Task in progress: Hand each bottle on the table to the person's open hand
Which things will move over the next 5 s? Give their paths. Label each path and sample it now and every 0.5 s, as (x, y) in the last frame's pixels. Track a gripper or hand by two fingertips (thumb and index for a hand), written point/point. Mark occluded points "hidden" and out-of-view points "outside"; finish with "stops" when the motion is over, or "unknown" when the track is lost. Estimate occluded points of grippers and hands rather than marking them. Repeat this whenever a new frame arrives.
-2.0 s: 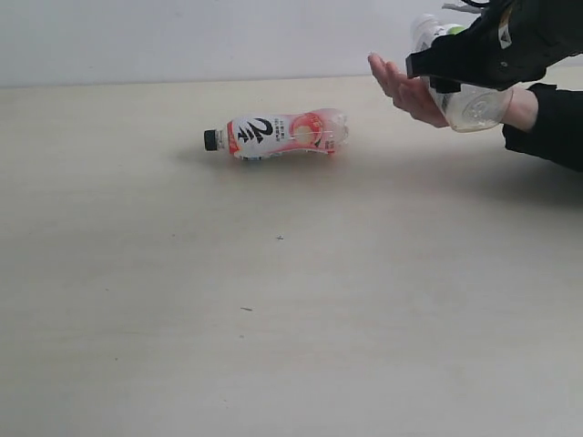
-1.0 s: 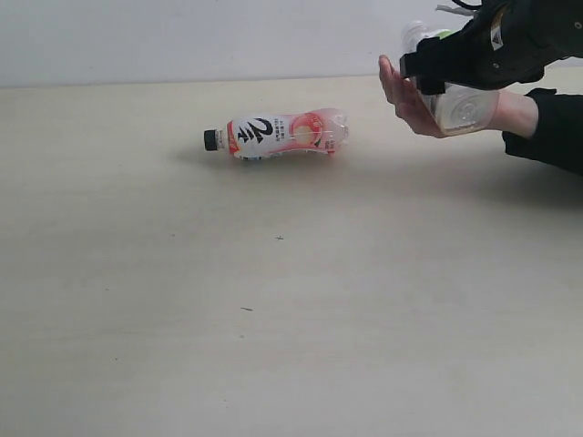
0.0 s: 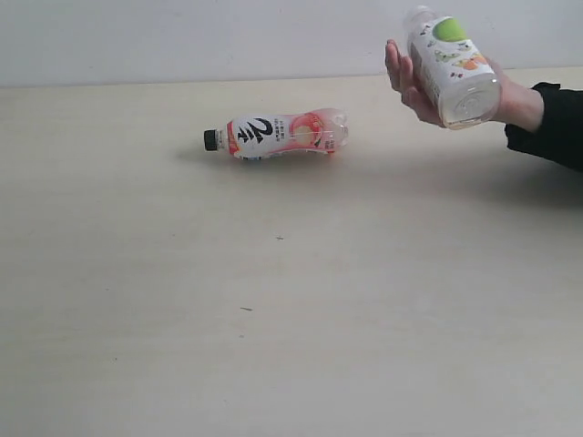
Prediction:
person's hand: (461, 42)/(391, 41) outside outside outside outside (519, 0)/(440, 0) (409, 76)/(348, 105) (402, 82)/(339, 117) (393, 107)/(331, 143) (393, 111)/(329, 152) (396, 106)/(333, 150)
robot's right gripper: outside outside outside outside outside outside outside outside (520, 50)/(520, 50) (426, 78)/(426, 77) (376, 67)/(378, 65)

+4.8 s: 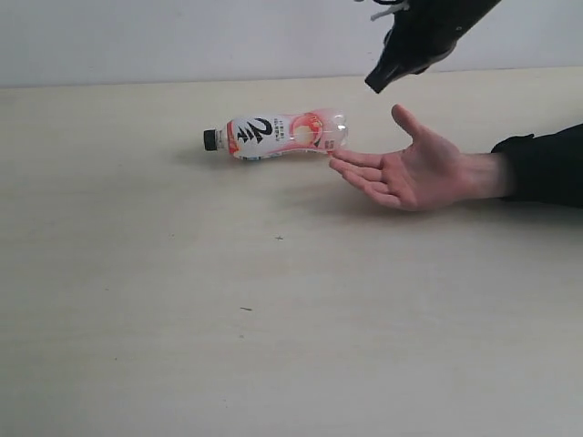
pink peach drink bottle with black cap: (279, 135) (279, 135) (279, 135) (279, 135) (279, 135) (278, 134) (277, 132) (276, 131) (287, 69) (310, 50) (350, 94)
person's hand: (395, 106)/(330, 152) (396, 106)/(337, 147) (396, 106)/(343, 144) (396, 106)/(343, 144) (396, 106)/(343, 145) (396, 106)/(343, 145) (396, 106)/(343, 145) (396, 106)/(343, 145) (396, 106)/(344, 145) stops
robot's right gripper: (387, 79)/(387, 79) (339, 50)/(350, 38) (335, 72)/(351, 33) (292, 143)/(288, 92) (293, 143)/(288, 90) (291, 155)/(287, 104) (289, 151)/(287, 116) (287, 147)/(286, 113) (279, 84)/(288, 46) (314, 47)/(344, 16) (378, 99)/(419, 81)

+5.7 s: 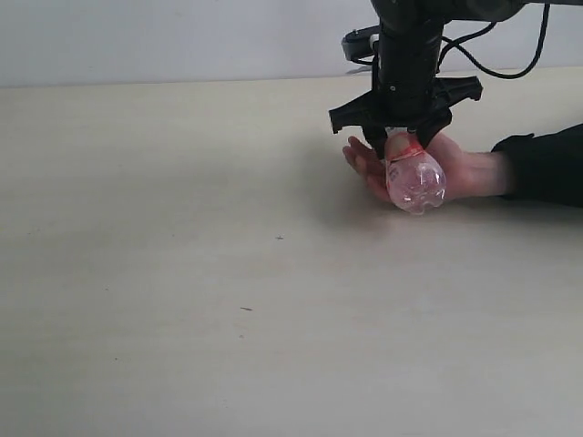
pink peach drink bottle with black cap: (406, 157) (404, 157) (401, 157) (406, 145) (414, 129) (421, 112) hidden hidden hidden hidden hidden
person's hand: (397, 106)/(350, 138) (398, 105)/(350, 138) (400, 104)/(350, 138) (408, 91)/(355, 125) (419, 72)/(363, 106) (430, 52)/(371, 87) outside outside outside outside outside
robot's right gripper: (380, 154)/(422, 145) (376, 157)/(442, 137) (385, 105)/(453, 80) (443, 18)/(443, 18) (466, 134)/(466, 134) (466, 138)/(467, 138) (466, 138)/(467, 138) (466, 138)/(467, 138) (474, 121)/(474, 121) (572, 108)/(572, 108) outside

